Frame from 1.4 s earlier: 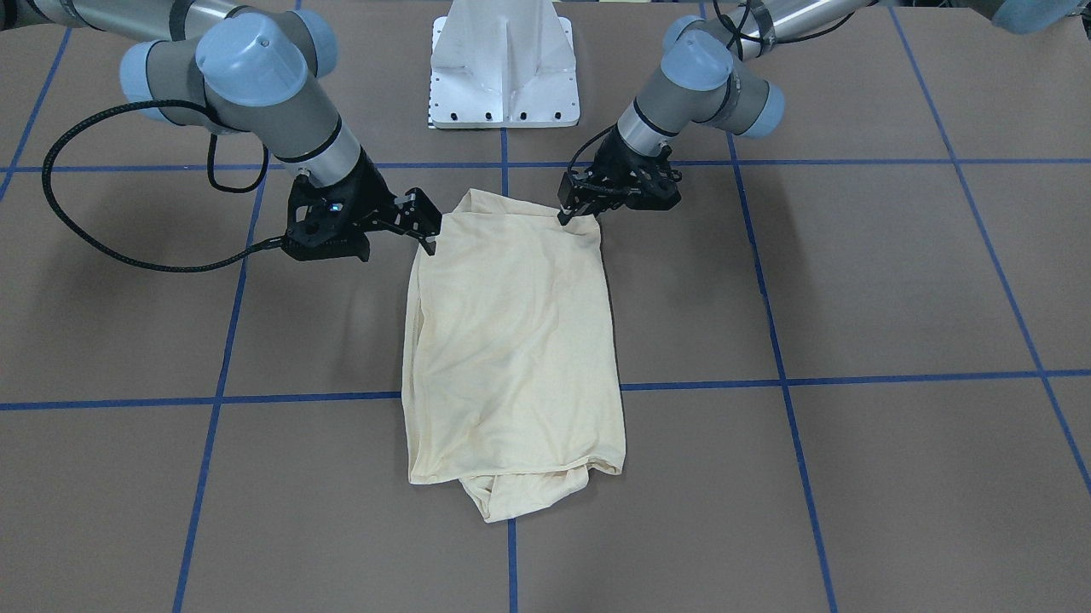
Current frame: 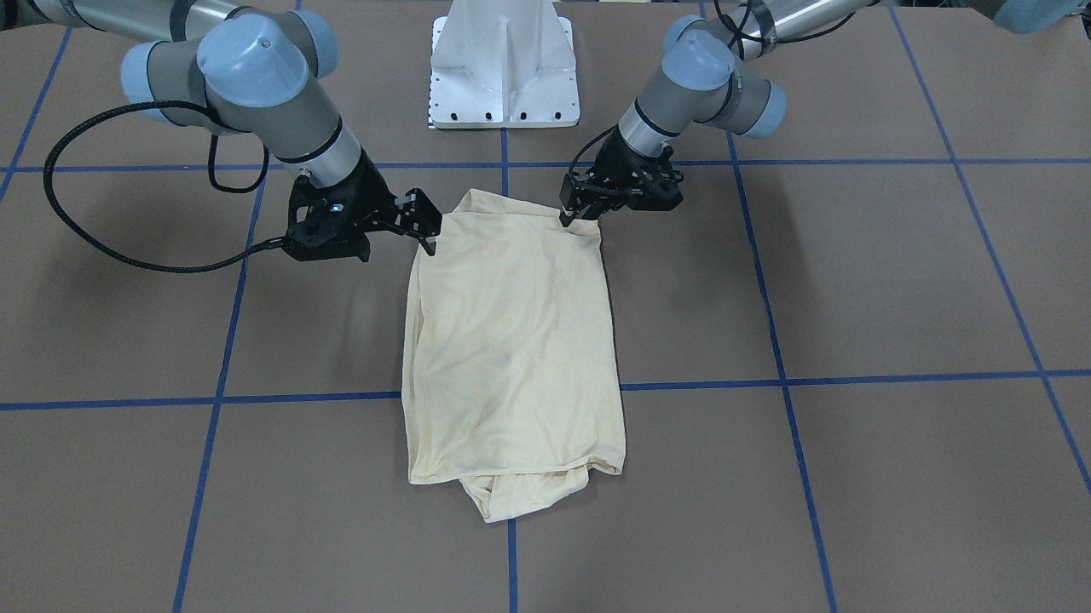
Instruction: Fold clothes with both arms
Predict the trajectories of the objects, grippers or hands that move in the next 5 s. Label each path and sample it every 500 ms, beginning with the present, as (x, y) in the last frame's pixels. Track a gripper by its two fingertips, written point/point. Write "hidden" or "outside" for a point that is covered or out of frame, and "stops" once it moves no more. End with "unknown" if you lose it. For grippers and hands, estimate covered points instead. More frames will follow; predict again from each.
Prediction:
robot's left gripper: (583, 225)/(562, 225) (584, 226)/(565, 227) (575, 228)/(575, 228) (570, 216)/(570, 216) (570, 210)/(570, 210) (581, 215)/(570, 216) (608, 212)/(566, 213) (606, 214)/(563, 215) (599, 220)/(556, 222) (595, 223)/(555, 225) (586, 225)/(555, 227)
robot's right gripper: (431, 252)/(370, 257) (431, 252)/(371, 258) (431, 251)/(371, 257) (439, 244)/(380, 247) (459, 230)/(404, 229) stops

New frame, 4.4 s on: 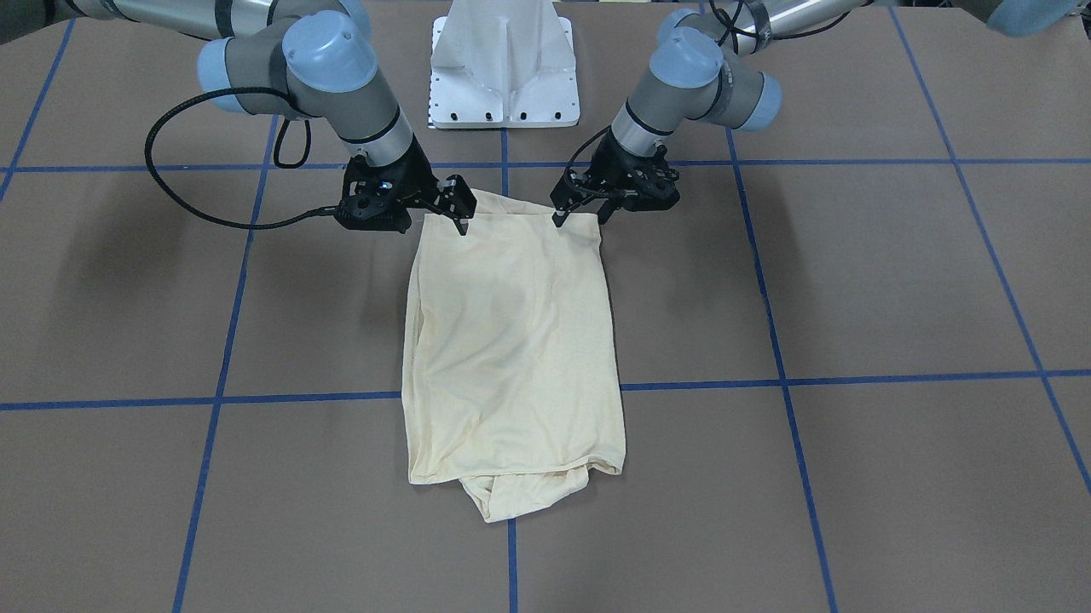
robot's left gripper: (596, 223)/(555, 225) (588, 225)/(554, 226) (581, 227)/(560, 229) (570, 227)/(569, 228) stops
robot's right gripper: (462, 232)/(407, 230) (461, 233)/(405, 231) (459, 234)/(403, 232) (458, 234)/(403, 232) (462, 232)/(408, 229) (469, 228)/(418, 216) (470, 221)/(425, 199) (477, 228)/(434, 204) stops

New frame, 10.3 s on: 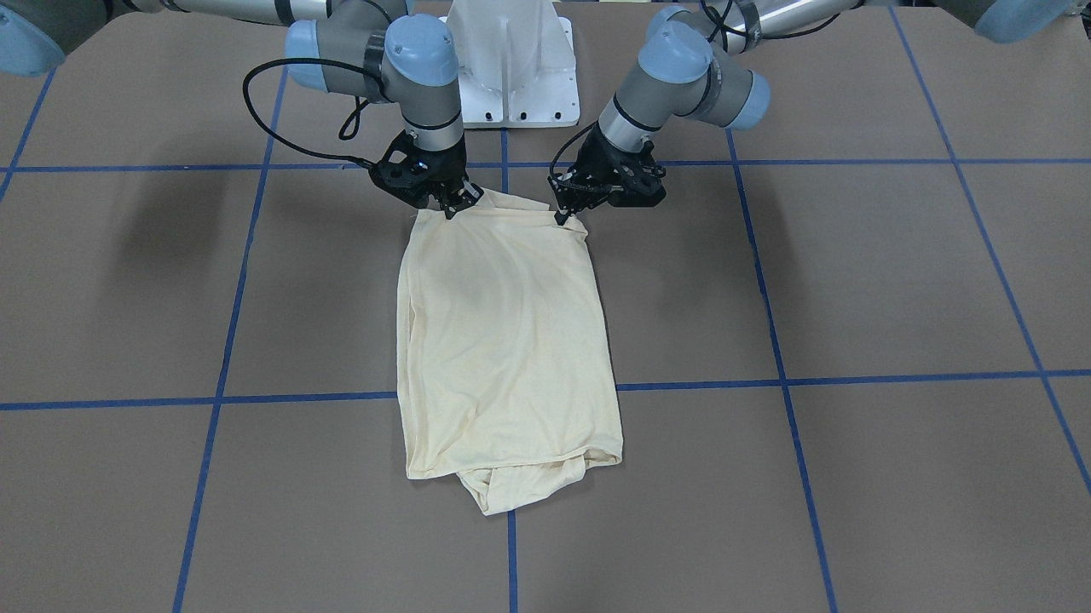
cream folded shirt: (506, 346) (507, 320) (508, 285) (508, 266) (509, 279) (510, 293) (513, 306) (515, 319) stops
robot's left gripper: (559, 223)/(558, 223) (548, 191)/(547, 191) (537, 147)/(536, 147) (552, 128)/(551, 128) (561, 154)/(560, 154) (571, 218)/(570, 218) (583, 278)/(582, 278) (585, 303)/(584, 303) (593, 313)/(592, 313) (592, 329)/(591, 329) (590, 331)/(588, 331)
robot's right gripper: (450, 215)/(449, 215) (449, 200)/(448, 200) (449, 153)/(448, 152) (448, 148)/(446, 148) (438, 177)/(437, 176) (430, 221)/(428, 221) (442, 295)/(441, 294) (448, 324)/(446, 323) (456, 344)/(454, 343) (466, 358)/(465, 358) (467, 365)/(465, 364)

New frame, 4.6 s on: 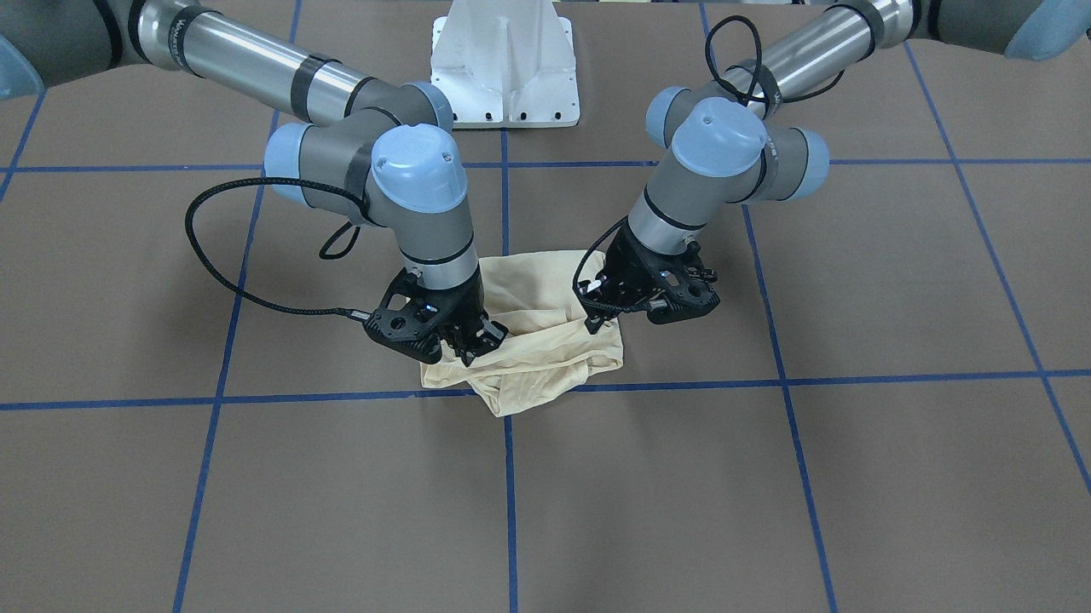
robot's left gripper: (592, 330)/(591, 330) (592, 329)/(582, 332) (625, 329)/(577, 341) (683, 329)/(632, 338) (715, 322)/(664, 329) (719, 323)/(668, 330) (726, 323)/(676, 331) (729, 323)/(679, 332) stops
robot's right gripper: (467, 361)/(465, 360) (469, 367)/(461, 364) (481, 376)/(436, 359) (527, 328)/(467, 316) (540, 301)/(481, 301) (549, 333)/(490, 336) (559, 383)/(496, 386) (563, 420)/(498, 424) (550, 423)/(485, 429) (508, 421)/(445, 425) (506, 419)/(442, 424)

